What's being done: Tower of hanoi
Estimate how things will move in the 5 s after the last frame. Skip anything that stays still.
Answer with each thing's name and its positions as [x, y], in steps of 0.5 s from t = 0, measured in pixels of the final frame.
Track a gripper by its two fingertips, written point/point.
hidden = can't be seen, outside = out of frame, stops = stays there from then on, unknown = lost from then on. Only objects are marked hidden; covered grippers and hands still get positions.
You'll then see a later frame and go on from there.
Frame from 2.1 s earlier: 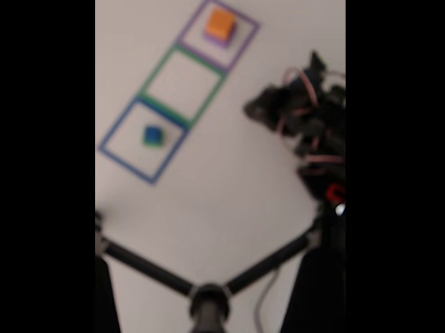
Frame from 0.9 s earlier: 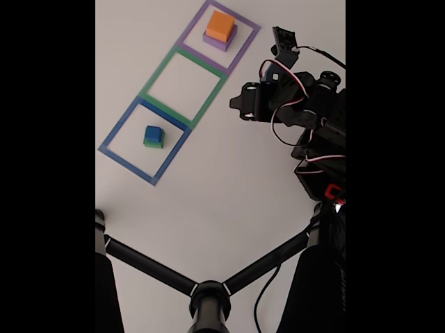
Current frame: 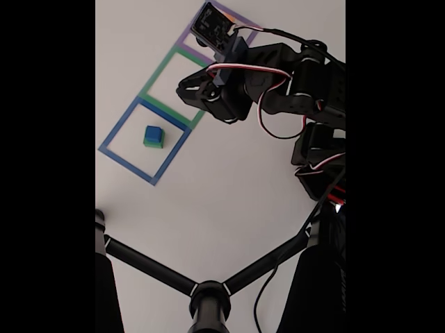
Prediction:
black robot gripper: [179, 84]/[177, 91] [194, 96]/[192, 106] [200, 92]/[190, 136] [191, 94]/[180, 148] [181, 99]/[173, 157] [178, 101]/[173, 163] [180, 91]/[170, 146] [193, 64]/[182, 94] [229, 26]/[224, 33] [267, 2]/[254, 13] [270, 4]/[242, 24]

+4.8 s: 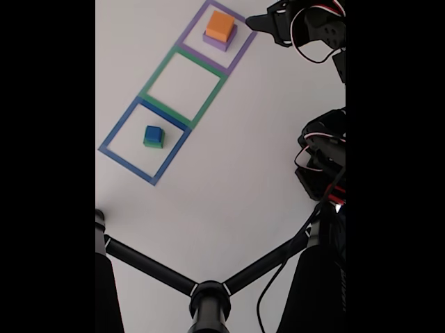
black robot gripper: [270, 0]/[246, 22] [269, 11]/[235, 28] [263, 15]/[224, 37] [256, 16]/[213, 45] [249, 15]/[205, 46] [241, 13]/[199, 45] [238, 13]/[197, 46] [235, 14]/[195, 46] [232, 14]/[193, 47] [231, 16]/[197, 43] [229, 19]/[202, 38]

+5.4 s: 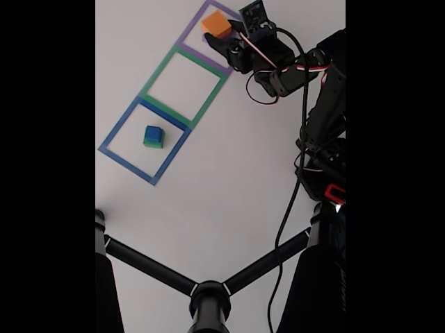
orange cube: [216, 25] [207, 19] [205, 40] [202, 61] [198, 79] [191, 87] [196, 80] [194, 83] [193, 85] stops
black robot gripper: [228, 21]/[205, 35] [220, 13]/[197, 30] [217, 31]/[196, 51] [214, 48]/[195, 73] [208, 65]/[191, 91] [199, 75]/[183, 99] [204, 68]/[188, 91] [202, 70]/[183, 96] [199, 71]/[179, 100] [197, 66]/[177, 94] [201, 61]/[183, 86]

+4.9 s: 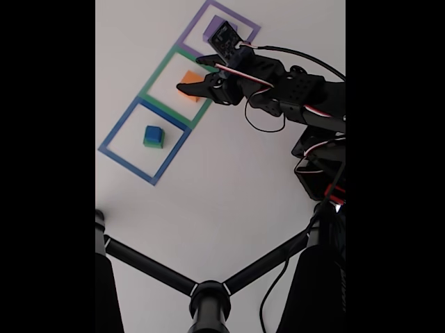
black robot gripper: [196, 60]/[177, 86] [221, 64]/[208, 84] [235, 71]/[224, 93] [242, 81]/[231, 110] [228, 89]/[217, 128] [200, 95]/[190, 147] [187, 98]/[178, 155] [184, 97]/[175, 155] [173, 111]/[169, 167] [163, 112]/[157, 169] [158, 117]/[155, 172]

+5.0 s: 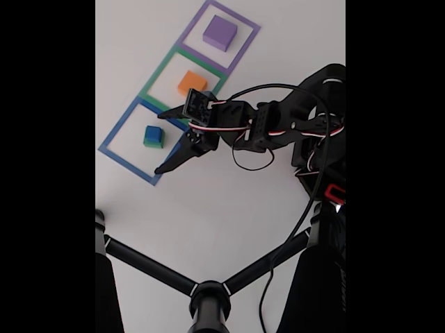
black robot gripper: [158, 117]/[155, 172] [153, 117]/[150, 171] [153, 120]/[151, 174] [152, 123]/[152, 177] [152, 124]/[152, 180] [152, 124]/[152, 180] [152, 124]/[149, 172] [152, 124]/[147, 165] [151, 125]/[146, 158] [150, 125]/[146, 151] [150, 126]/[145, 145]

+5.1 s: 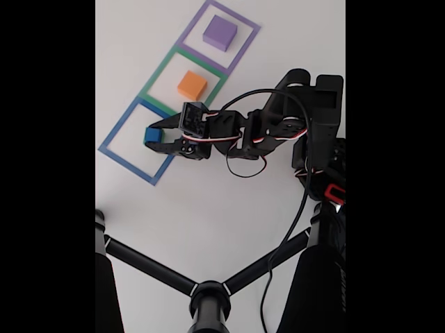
small blue cube: [153, 135] [153, 135] [149, 134] [146, 118] [174, 63] [214, 15] hidden hidden [238, 7] [232, 12] [225, 17]
black robot gripper: [149, 126]/[145, 144] [149, 126]/[145, 144] [145, 125]/[142, 143] [144, 108]/[137, 128] [176, 53]/[165, 75] [218, 8]/[205, 24] outside [250, 0]/[236, 0] [247, 1]/[231, 7] [239, 7]/[222, 16] [232, 12]/[216, 20]

